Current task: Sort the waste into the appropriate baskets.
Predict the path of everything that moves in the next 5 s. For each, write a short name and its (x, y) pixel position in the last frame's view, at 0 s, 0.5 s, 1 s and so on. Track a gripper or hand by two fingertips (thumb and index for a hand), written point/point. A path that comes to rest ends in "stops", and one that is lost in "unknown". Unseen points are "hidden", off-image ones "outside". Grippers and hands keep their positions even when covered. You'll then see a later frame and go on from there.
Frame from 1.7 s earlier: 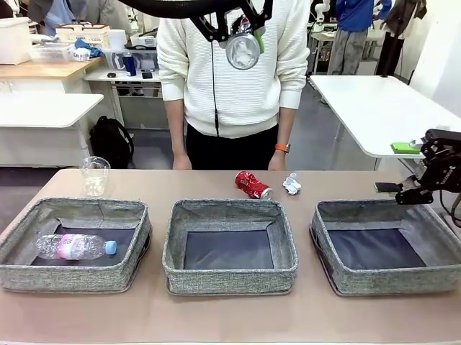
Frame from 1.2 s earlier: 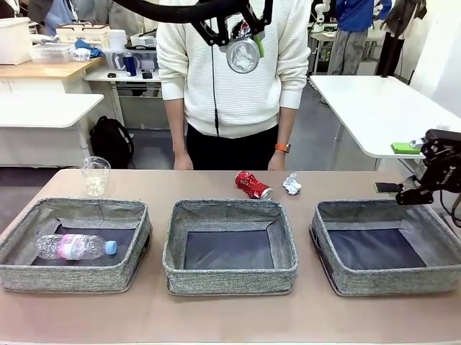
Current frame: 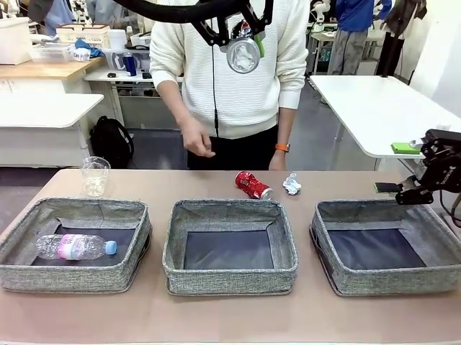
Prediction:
black drink can: (243, 47) (243, 47) (243, 47) (241, 77) (235, 151) (231, 210) (236, 213) (247, 231) (253, 241) stops
hand on the left: (210, 149)/(214, 155) (216, 149)/(215, 159) (222, 149)/(216, 163) (226, 150)/(217, 167) (225, 153)/(217, 168) (225, 153)/(217, 169) (223, 153)/(215, 168) (212, 153)/(207, 166) (195, 161)/(190, 172) (175, 174)/(170, 183) (169, 173)/(165, 183)
hand on the right: (269, 176)/(275, 185) (269, 176)/(275, 185) (269, 176)/(275, 185) (269, 176)/(274, 185) (269, 176)/(274, 185) (269, 176)/(274, 185) (268, 176)/(274, 185) (267, 177)/(273, 185) (261, 176)/(266, 185) (252, 175)/(257, 184) (252, 175)/(257, 184)
robot's left gripper: (261, 56)/(238, 63) (261, 56)/(238, 63) (261, 56)/(238, 63) (263, 63)/(240, 70) (247, 155)/(228, 157) (246, 213)/(228, 213) (251, 204)/(226, 205) (258, 200)/(219, 203) (254, 161)/(219, 171) (131, 108)/(116, 139) (30, 138)/(45, 178)

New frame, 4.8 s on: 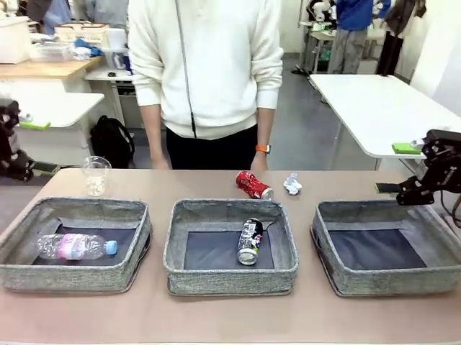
hand on the left: (169, 173)/(164, 183) (170, 173)/(166, 183) (181, 174)/(176, 183) (187, 175)/(182, 184) stops
hand on the right: (251, 175)/(256, 184) (254, 175)/(259, 184) (260, 175)/(265, 184) (257, 160)/(258, 168) (243, 133)/(244, 145) (237, 127)/(246, 148) stops
robot's left gripper: (51, 129)/(58, 167) (33, 140)/(47, 180) (33, 135)/(47, 175) stops
robot's right gripper: (375, 187)/(391, 149) (375, 187)/(391, 149) (375, 187)/(391, 149) (375, 187)/(391, 149) (375, 187)/(391, 149) (375, 187)/(391, 149) (361, 183)/(357, 151) (306, 141)/(275, 132) (306, 148)/(276, 145) (277, 166)/(252, 167) (267, 179)/(244, 183)

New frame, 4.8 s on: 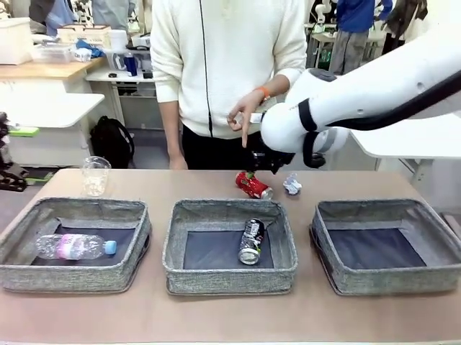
crushed red can: (254, 185) (254, 185) (254, 185) (254, 186) (256, 186) (271, 180) (304, 166) (338, 151) (321, 130) (291, 108) (258, 86)
hand on the left: (187, 175)/(181, 184) (187, 175)/(180, 184) (186, 175)/(180, 184) (187, 175)/(181, 184) (188, 175)/(181, 184) (186, 175)/(180, 184) (181, 175)/(175, 184) (175, 175)/(171, 184) (176, 174)/(171, 184) (177, 174)/(173, 183) (181, 174)/(175, 183)
hand on the right: (237, 127)/(244, 147) (236, 127)/(242, 148) (235, 126)/(241, 148) (235, 127)/(242, 148) (237, 128)/(243, 149) (241, 135)/(246, 154) (250, 153)/(255, 168) (259, 172)/(264, 181) (261, 175)/(266, 184) stops
robot's right gripper: (270, 174)/(246, 177) (264, 183)/(241, 187) (262, 185)/(240, 189) (250, 187)/(247, 188) (249, 188)/(247, 189) (251, 188)/(244, 189) (261, 163)/(253, 165) (323, 143)/(313, 143) (341, 157)/(330, 156) (292, 140)/(281, 136) (264, 91)/(250, 85)

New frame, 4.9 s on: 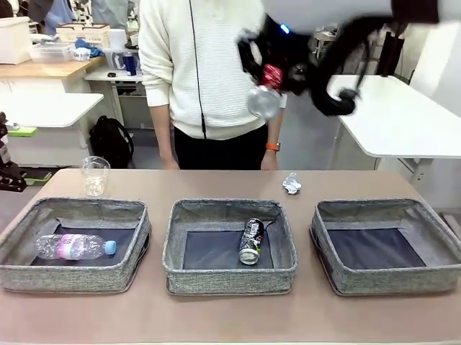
crushed red can: (267, 91) (220, 67) (224, 59) (228, 52) (230, 46) (230, 46) (230, 46) (230, 46) (230, 46) (230, 60) (234, 132)
hand on the left: (179, 174)/(174, 183) (189, 175)/(183, 184) stops
hand on the right: (261, 175)/(267, 184) (267, 176)/(272, 185) (268, 176)/(273, 185) (269, 177)/(274, 185) (269, 177)/(274, 185) (268, 176)/(273, 185) (242, 149)/(238, 157) (230, 150)/(234, 165) (224, 150)/(232, 169) stops
robot's right gripper: (274, 102)/(260, 95) (226, 78)/(211, 73) (225, 62)/(209, 57) (235, 57)/(220, 52) (233, 59)/(217, 55) (233, 59)/(217, 55) (233, 59)/(217, 55) (233, 59)/(217, 55) (233, 59)/(217, 55) (232, 65)/(216, 61) (228, 136)/(214, 133)

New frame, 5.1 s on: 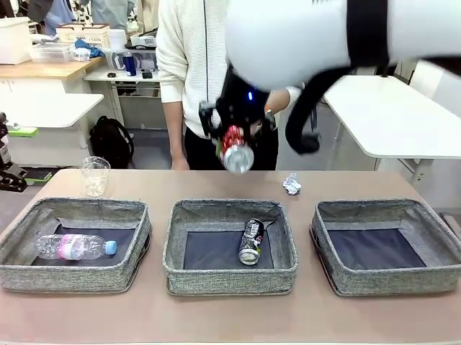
crushed red can: (236, 149) (235, 177) (235, 204) (235, 231) (221, 244) (212, 252) stops
hand on the left: (189, 175)/(184, 185) (188, 175)/(182, 185) (187, 175)/(181, 185) (185, 175)/(179, 185) (184, 175)/(178, 185) (181, 175)/(176, 184) (172, 174)/(168, 183) (169, 174)/(165, 183) (173, 174)/(169, 183) (184, 175)/(179, 184) (177, 165)/(170, 173)
hand on the right: (224, 150)/(232, 170) (224, 150)/(232, 169) (224, 150)/(232, 168) (224, 149)/(233, 167) (224, 150)/(231, 168) (226, 146)/(229, 162) (259, 175)/(263, 184) (257, 175)/(262, 184) (258, 175)/(263, 184) (264, 176)/(269, 185) (269, 176)/(274, 185)
robot's right gripper: (230, 152)/(217, 149) (236, 200)/(224, 198) (234, 212)/(223, 210) (248, 208)/(215, 200) (250, 208)/(215, 199) (245, 188)/(214, 166) (337, 173)/(325, 129) (384, 192)/(389, 151) (390, 200)/(396, 160) stops

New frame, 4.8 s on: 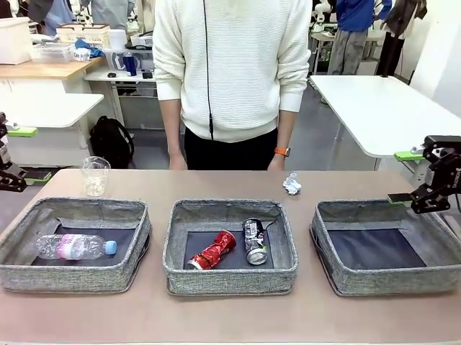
hand on the left: (187, 173)/(179, 183) (163, 152)/(156, 159) (151, 145)/(135, 154) (141, 139)/(118, 151) stops
robot's left gripper: (32, 136)/(46, 176) (32, 136)/(46, 176) (32, 136)/(46, 176) (32, 136)/(46, 176) (57, 147)/(47, 172) (72, 142)/(44, 149) (78, 151)/(48, 160) (94, 162)/(65, 170) (103, 170)/(76, 177) (106, 174)/(79, 181) (97, 180)/(92, 182)

